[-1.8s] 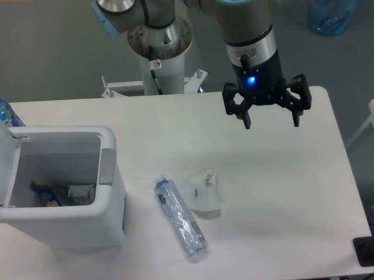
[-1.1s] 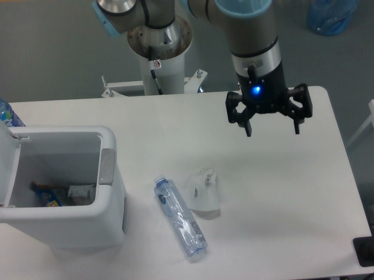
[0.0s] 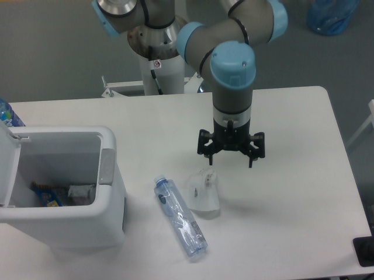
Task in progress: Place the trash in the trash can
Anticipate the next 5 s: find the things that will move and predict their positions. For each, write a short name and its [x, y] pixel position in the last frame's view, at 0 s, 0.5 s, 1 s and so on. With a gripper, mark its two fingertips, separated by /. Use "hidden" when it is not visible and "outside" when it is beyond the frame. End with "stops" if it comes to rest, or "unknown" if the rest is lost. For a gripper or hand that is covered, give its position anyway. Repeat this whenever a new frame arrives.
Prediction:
crumpled white wrapper: [203, 191] [204, 192] [204, 193] [205, 194] [220, 188] [238, 176] [215, 165] [146, 153] [106, 166] [68, 181] [70, 196]
gripper: [248, 165]/[212, 163] [229, 175]/[197, 169] [222, 182]/[192, 175] [209, 182]/[206, 181] [220, 170]/[220, 170] [236, 159]/[235, 159] [210, 148]/[209, 148] [143, 131]/[142, 131] [91, 143]/[88, 143] [78, 153]/[57, 144] [93, 153]/[48, 132]

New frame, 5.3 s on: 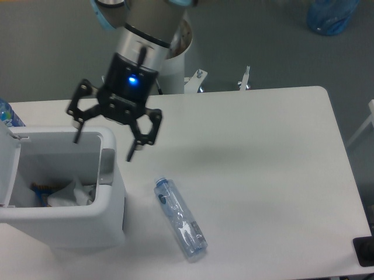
gripper: [123, 156]/[75, 139] [198, 168]/[154, 165] [237, 197]/[197, 202] [240, 225]/[204, 231] [226, 235]/[192, 241] [216, 236]/[183, 243] [212, 238]/[179, 245] [211, 241]/[179, 249] [212, 241]/[181, 249] [207, 243]/[183, 249] [206, 243]/[186, 248]

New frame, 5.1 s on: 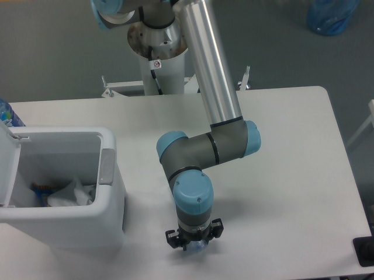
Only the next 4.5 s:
clear plastic bottle: [186, 217] [194, 217] [212, 218] [226, 217] [223, 211] [148, 190] [121, 185] [94, 180] [82, 177] [82, 177]
gripper: [206, 243]/[186, 248] [206, 243]/[187, 247] [212, 240]/[191, 242] [261, 248]/[232, 253] [260, 230]/[227, 236] [176, 209]/[140, 211] [78, 209]/[40, 206] [67, 206]/[5, 197] [123, 206]/[61, 201] [244, 172]/[189, 179]

